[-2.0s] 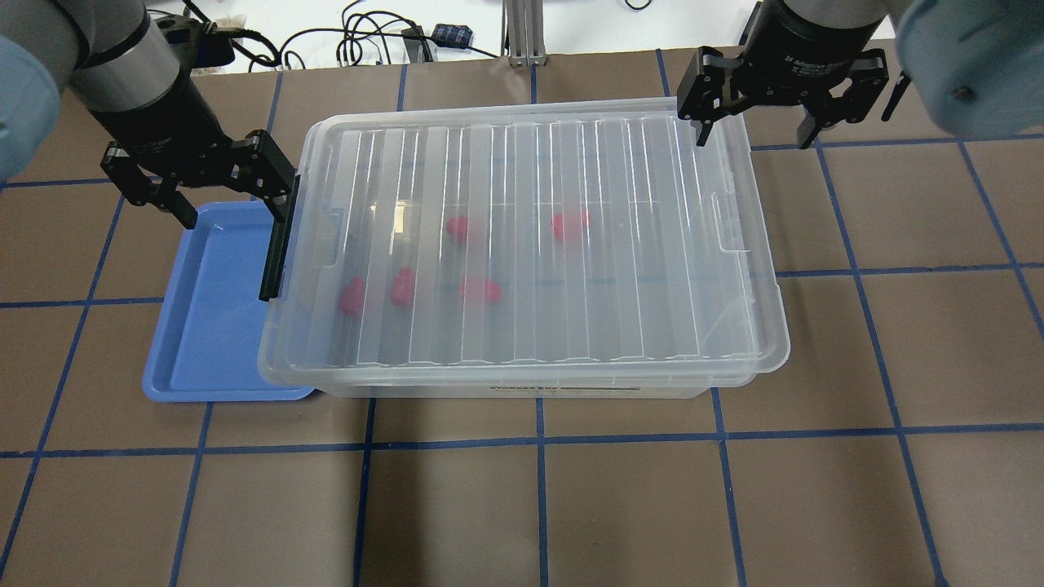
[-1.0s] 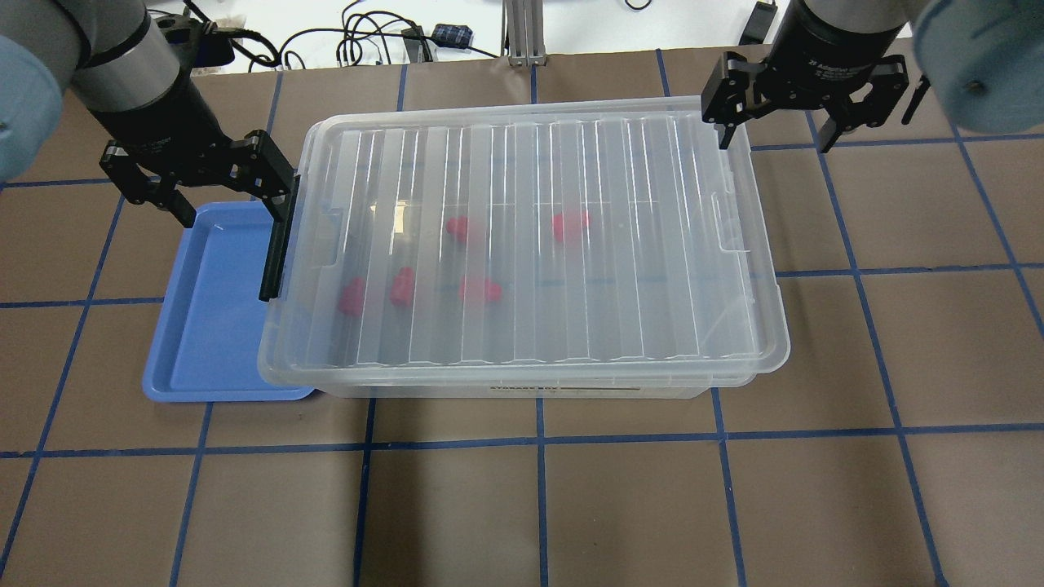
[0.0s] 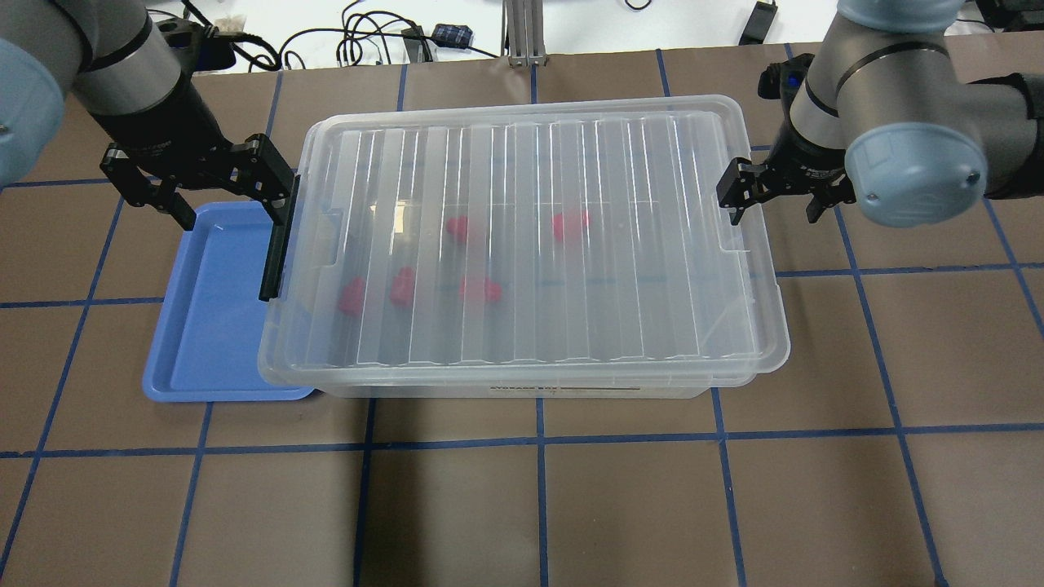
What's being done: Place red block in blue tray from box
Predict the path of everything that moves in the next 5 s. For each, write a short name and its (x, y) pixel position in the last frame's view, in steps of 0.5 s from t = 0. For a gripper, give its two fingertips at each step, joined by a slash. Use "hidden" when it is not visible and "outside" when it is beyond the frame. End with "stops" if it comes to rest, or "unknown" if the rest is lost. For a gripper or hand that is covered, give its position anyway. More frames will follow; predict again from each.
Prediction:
clear plastic box lid: (525, 240) (546, 238) (574, 238) (599, 238) (636, 237) (658, 235) (692, 235) (712, 237) (724, 238) (734, 238) (734, 240)
robot's left gripper: (194, 226)/(277, 221) (194, 226)/(277, 221) (194, 226)/(277, 221) (194, 226)/(277, 221) (196, 218)/(278, 212) (207, 207)/(285, 205) (219, 208)/(292, 216) (269, 220)/(336, 235) (316, 247)/(368, 260) (333, 265)/(381, 278) (357, 273)/(403, 287)
robot's right gripper: (737, 220)/(807, 219) (748, 222)/(818, 217) (781, 219)/(850, 212) (818, 216)/(886, 206) (853, 214)/(921, 202) (873, 210)/(942, 195) (906, 211)/(977, 197) (930, 215)/(1002, 203) (937, 216)/(1009, 203) (954, 217)/(1028, 206) (980, 186)/outside

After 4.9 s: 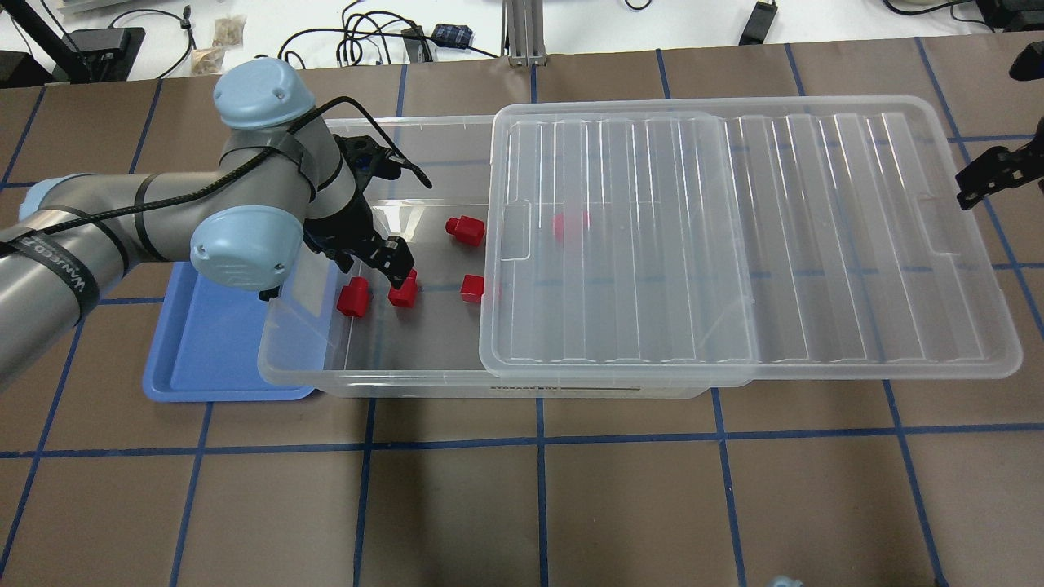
red block: (403, 289) (403, 289) (403, 289) (403, 289) (403, 289) (401, 287) (375, 257) (344, 220) (244, 201) (173, 226) (182, 253)
robot's left gripper: (351, 271)/(397, 285) (366, 278)/(410, 293) (372, 279)/(415, 295) (377, 287)/(417, 304) (382, 295)/(417, 309) (391, 296)/(405, 302) (371, 267)/(386, 273) (328, 218)/(346, 224) (215, 202)/(235, 202) (147, 245)/(165, 244) (186, 273)/(202, 272)
robot's right gripper: (967, 202)/(1042, 190) (1033, 131)/outside (907, 112)/(1009, 110) (754, 128)/(851, 130) (735, 131)/(830, 134) (733, 130)/(826, 133) (733, 130)/(826, 133) (733, 130)/(825, 133) (732, 130)/(825, 134) (732, 131)/(825, 134) (782, 123)/(875, 126)

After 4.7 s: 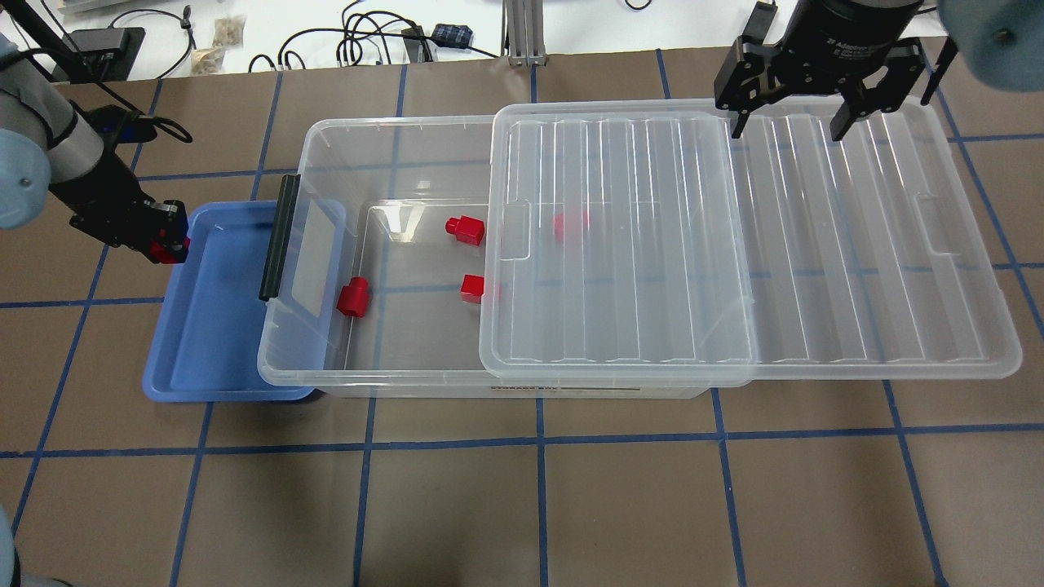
clear plastic box lid: (734, 240) (734, 240) (734, 240) (734, 240) (734, 240) (725, 238) (700, 235) (668, 235) (627, 236) (586, 237) (560, 238)
red block: (170, 246) (193, 259) (216, 272) (235, 282) stops
robot's left gripper: (162, 261)/(179, 260) (205, 278)/(221, 277) (221, 286)/(235, 285) (221, 290)/(241, 289) (183, 265)/(236, 262) (119, 210)/(184, 209) (160, 183)/(237, 182) (215, 193)/(293, 196) (219, 204)/(298, 206) (220, 212)/(299, 214) (216, 220)/(296, 221)
robot's right gripper: (738, 131)/(830, 134) (872, 120)/(967, 121) (1030, 166)/outside (1029, 220)/outside (993, 245)/outside (972, 239)/(1042, 239) (944, 234)/(1013, 234) (911, 226)/(981, 228) (869, 219)/(939, 222) (817, 215)/(887, 220) (793, 215)/(863, 222)

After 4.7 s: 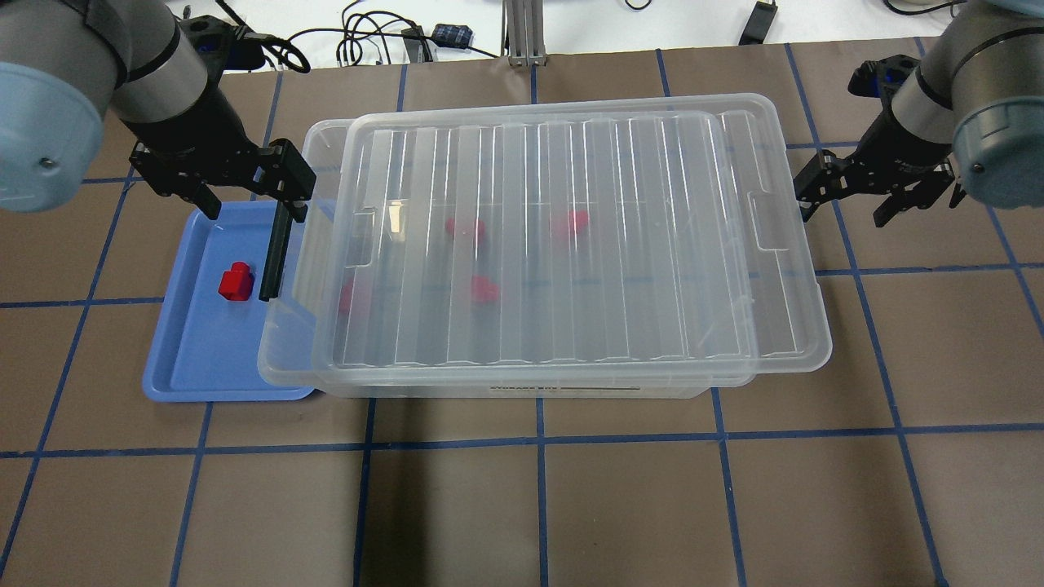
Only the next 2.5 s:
clear plastic box lid: (568, 238) (554, 239) (540, 239) (528, 240) stops
robot's right gripper: (801, 215)/(871, 221) (779, 214)/(849, 221) (772, 208)/(842, 215) (802, 161)/(880, 166) (815, 142)/(906, 151) (732, 159)/(825, 167)

